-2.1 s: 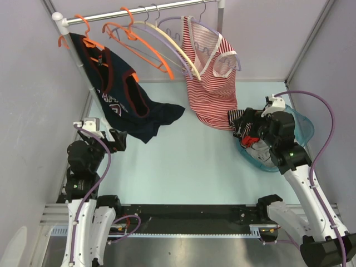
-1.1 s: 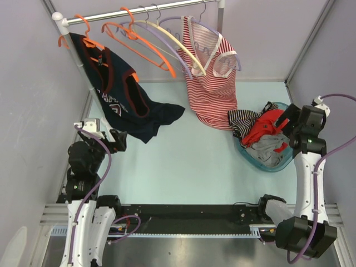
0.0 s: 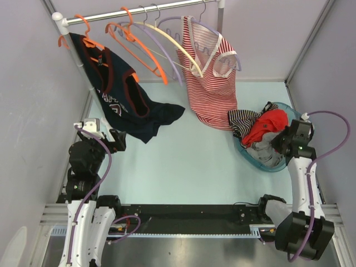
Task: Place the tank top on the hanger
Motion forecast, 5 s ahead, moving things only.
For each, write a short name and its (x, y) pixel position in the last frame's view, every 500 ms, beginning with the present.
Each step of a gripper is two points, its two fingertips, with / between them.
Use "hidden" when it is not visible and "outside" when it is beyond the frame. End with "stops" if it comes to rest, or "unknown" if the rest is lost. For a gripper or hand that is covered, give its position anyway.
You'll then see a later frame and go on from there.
grey tank top: (267, 149) (278, 134) (272, 123) (212, 125) (194, 158) (196, 161) stops
robot's left gripper: (105, 132)/(125, 132) (104, 132)/(125, 132) (105, 132)/(125, 132) (105, 132)/(125, 132) (105, 133)/(125, 132) (120, 135)/(139, 138) (125, 136)/(144, 140) (127, 127)/(146, 131) (124, 128)/(144, 132) stops
robot's right gripper: (273, 143)/(273, 143) (316, 98)/(316, 98) (288, 82)/(288, 82) (218, 109)/(218, 109) (197, 131)/(212, 128) (211, 141)/(229, 139) (209, 134)/(227, 131) (197, 83)/(212, 78) (188, 56)/(200, 51) (179, 52)/(190, 48) (178, 51)/(178, 51)

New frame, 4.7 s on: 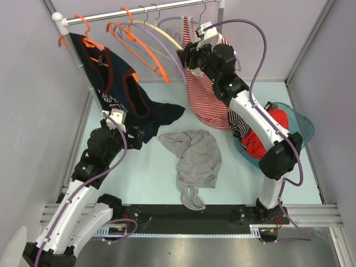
grey tank top: (196, 161) (196, 161) (196, 161) (196, 161) (196, 161) (196, 161) (196, 161) (196, 161) (196, 158) (193, 155) (193, 155)
cream plastic hanger: (167, 45) (167, 43) (166, 33) (185, 47) (198, 67) (210, 89) (215, 109) (217, 109) (220, 110) (220, 114) (218, 118)
robot's left gripper: (123, 128)/(143, 132) (122, 128)/(142, 132) (122, 129)/(142, 132) (123, 130)/(143, 133) (130, 132)/(149, 136) (163, 155)/(180, 164) (176, 179)/(190, 185) (180, 183)/(186, 185) (184, 155)/(184, 155) (168, 139)/(184, 144) (160, 156)/(173, 159)
robot's right gripper: (178, 51)/(188, 47) (176, 52)/(177, 51) (177, 43)/(178, 43) (197, 58)/(198, 58) (206, 62)/(207, 62) (224, 100)/(226, 100) (227, 118)/(228, 117) (229, 119)/(230, 119) (234, 119)/(235, 119) (234, 124)/(235, 123) (231, 128)/(233, 127)

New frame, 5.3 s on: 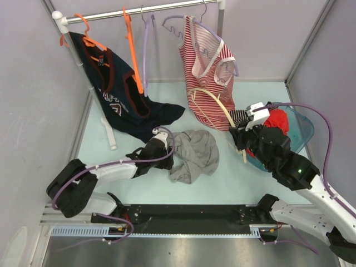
grey tank top: (193, 155) (193, 155) (193, 154) (190, 154) (188, 154) (186, 152) (183, 151) (183, 151) (182, 152) (181, 153) (180, 155)
cream plastic hanger: (217, 118) (219, 121) (215, 127) (201, 141) (195, 152) (190, 156) (180, 149) (183, 145) (182, 147) (181, 151) (179, 157)
robot's left gripper: (161, 159)/(173, 162) (171, 157)/(171, 157) (161, 143)/(161, 143) (150, 143)/(150, 143) (147, 141)/(147, 141) (153, 132)/(153, 132) (159, 127)/(159, 127) (139, 127)/(158, 135) (151, 129)/(164, 146) (158, 129)/(168, 148) (167, 142)/(171, 160)
robot's right gripper: (231, 128)/(233, 127) (233, 130)/(234, 129) (229, 134)/(230, 133) (218, 148)/(219, 147) (215, 156)/(216, 155) (205, 159)/(206, 158) (197, 153)/(197, 152) (200, 151)/(200, 150) (201, 151)/(202, 150) (203, 152)/(204, 151) (204, 156)/(204, 154)

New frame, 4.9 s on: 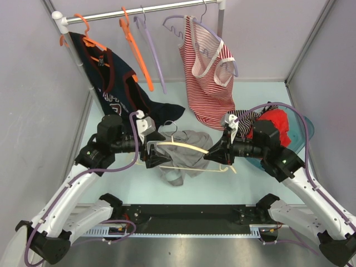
grey tank top: (180, 154) (179, 158) (177, 161) (178, 161) (178, 162) (177, 161) (177, 160) (176, 158) (181, 155) (182, 152) (182, 149)
cream plastic hanger: (179, 156) (177, 163) (176, 166) (169, 158) (161, 152) (157, 149) (154, 146) (154, 144) (158, 145) (162, 148) (163, 148)
robot's left gripper: (166, 139)/(171, 158) (169, 153)/(169, 159) (169, 158)/(169, 159) (167, 152)/(168, 153) (155, 143)/(156, 144) (151, 139)/(152, 140) (150, 138)/(151, 139) (148, 137)/(149, 138) (149, 137)/(150, 138) (153, 140)/(154, 141) (154, 140)/(155, 141)
robot's right gripper: (204, 155)/(204, 154) (203, 159)/(203, 158) (203, 159)/(203, 158) (207, 142)/(219, 130) (208, 134)/(222, 124) (175, 182)/(187, 172) (174, 191)/(182, 185) (194, 172)/(194, 172) (219, 142)/(219, 142) (218, 133)/(218, 133) (220, 119)/(220, 119)

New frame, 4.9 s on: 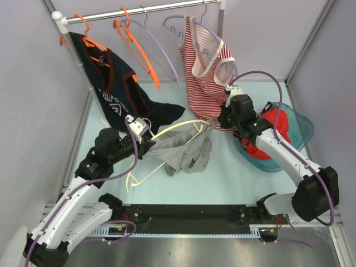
grey tank top: (182, 150) (182, 149) (181, 148) (178, 148) (176, 148) (173, 153) (175, 157) (176, 162) (176, 164) stops
cream plastic hanger: (163, 148) (163, 148) (163, 148) (162, 148) (162, 148) (164, 151) (167, 158) (173, 167) (174, 169) (175, 171) (179, 169)
robot's left gripper: (154, 140)/(155, 141) (155, 141)/(156, 142) (155, 141)/(156, 142) (155, 141)/(156, 142) (153, 140)/(154, 140) (155, 142)/(156, 143) (160, 147)/(161, 148) (166, 158)/(167, 160) (167, 160)/(167, 162) (167, 161)/(167, 163) (163, 147)/(169, 166)
robot's right gripper: (220, 119)/(220, 119) (220, 118)/(220, 118) (207, 118)/(207, 118) (182, 124)/(182, 124) (192, 129)/(192, 129) (184, 157)/(184, 157) (185, 163)/(196, 146) (192, 152)/(197, 136) (190, 163)/(192, 150) (188, 164)/(188, 162) (189, 163)/(189, 162)

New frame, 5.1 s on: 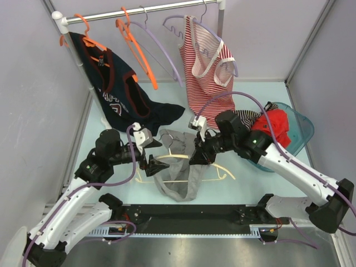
grey tank top: (179, 165) (183, 161) (192, 145) (194, 124) (189, 105) (186, 88) stops
cream plastic hanger: (180, 168) (190, 157) (209, 134) (208, 100) (192, 63) (183, 45) (178, 43) (176, 42) (177, 41) (181, 41) (182, 42)
robot's left gripper: (163, 145)/(169, 164) (143, 130)/(159, 144) (133, 127)/(152, 136) (132, 127)/(151, 136) (132, 127)/(151, 136) (132, 127)/(151, 136) (134, 127)/(152, 136) (134, 128)/(152, 137) (134, 128)/(152, 137) (132, 127)/(151, 136) (126, 126)/(146, 133)
robot's right gripper: (190, 162)/(190, 160) (198, 155)/(199, 154) (217, 134)/(219, 133) (214, 99)/(216, 98) (200, 62)/(202, 61) (189, 42)/(191, 41) (181, 42)/(182, 41) (180, 43)/(182, 42) (184, 42)/(186, 41) (177, 44)/(197, 32) (179, 77)/(199, 62)

